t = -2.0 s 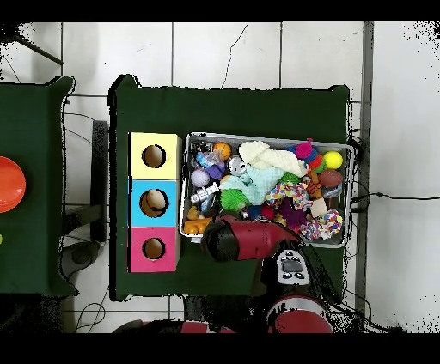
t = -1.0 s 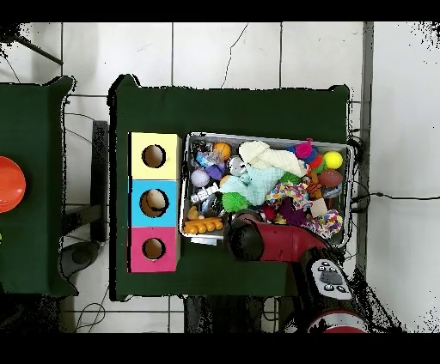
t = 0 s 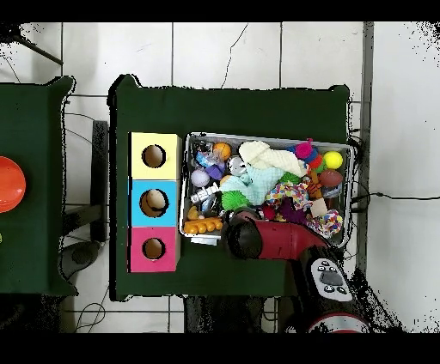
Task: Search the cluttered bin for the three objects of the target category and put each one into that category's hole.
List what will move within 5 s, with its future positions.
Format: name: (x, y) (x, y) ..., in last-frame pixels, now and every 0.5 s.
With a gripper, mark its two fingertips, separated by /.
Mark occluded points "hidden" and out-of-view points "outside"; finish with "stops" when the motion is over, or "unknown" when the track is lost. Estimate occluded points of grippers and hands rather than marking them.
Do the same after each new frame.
gripper: (239, 211)/(252, 209) (239, 211)/(252, 210) (235, 212)/(248, 210) (232, 212)/(245, 210) (236, 216)/(250, 215) (238, 216)/(252, 216) (232, 212)/(248, 212) (226, 208)/(241, 208) (218, 195)/(233, 193) (215, 181)/(230, 180) (214, 167)/(228, 166)

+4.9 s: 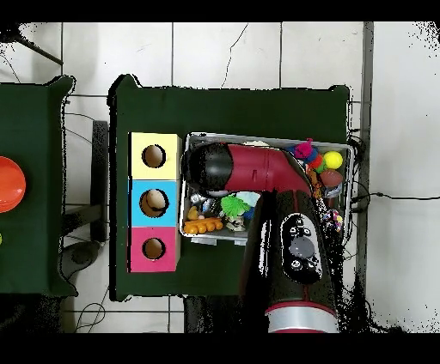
gripper: (214, 170)/(229, 169) (204, 155)/(218, 153) (188, 151)/(202, 149) (190, 157)/(203, 155) (208, 156)/(222, 155) (213, 155)/(227, 155) stops

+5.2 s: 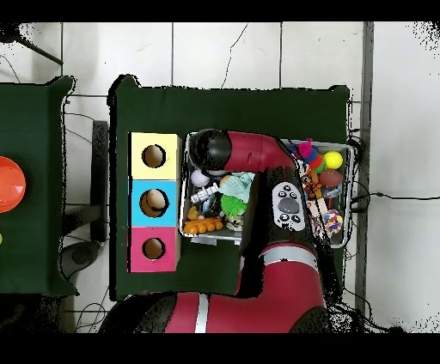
blue plastic-wrapped toy: hidden hidden hidden hidden (203, 160) (201, 166) (195, 177) (184, 188) (168, 194) (153, 196) (146, 197)
gripper: (213, 153)/(224, 152) (218, 152)/(219, 152) (218, 152)/(219, 152) (220, 151)/(220, 151) (223, 147)/(223, 147) (222, 153)/(223, 153) (217, 162)/(218, 162) (208, 173)/(208, 173) (194, 180)/(194, 180) (178, 181)/(178, 181) (170, 182)/(170, 182)

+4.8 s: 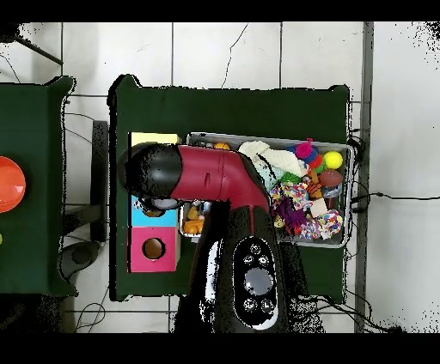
gripper: (172, 182)/(172, 182) (171, 178)/(171, 178) (171, 179)/(171, 179) (159, 187)/(160, 187) (151, 193)/(152, 193) (155, 189)/(156, 189) (158, 185)/(158, 185) (158, 185)/(158, 185) (158, 185)/(159, 185) (161, 194)/(161, 194) (165, 193)/(165, 193)

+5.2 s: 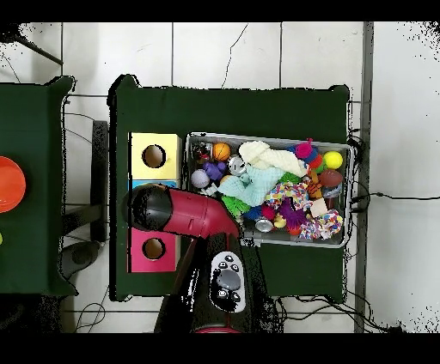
gripper: (165, 193)/(165, 193) (165, 193)/(165, 193) (165, 193)/(165, 193) (163, 193)/(166, 193) (153, 193)/(167, 193) (153, 193)/(168, 193) (159, 193)/(166, 193) (168, 193)/(168, 193) (169, 193)/(169, 193) (182, 198)/(182, 198) (186, 215)/(186, 215)

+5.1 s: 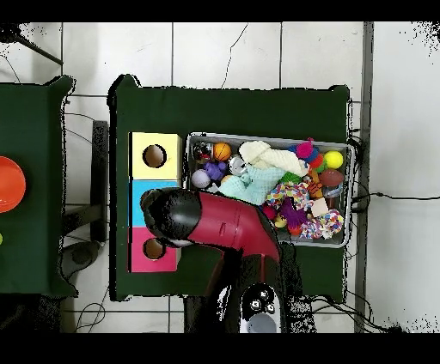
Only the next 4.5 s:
gripper: (188, 216)/(188, 216) (212, 212)/(212, 212) (225, 200)/(225, 200) (218, 200)/(218, 200) (212, 206)/(212, 206) (211, 206)/(211, 206) (208, 209)/(213, 209) (204, 210)/(217, 210) (203, 211)/(216, 212) (201, 215)/(213, 215)

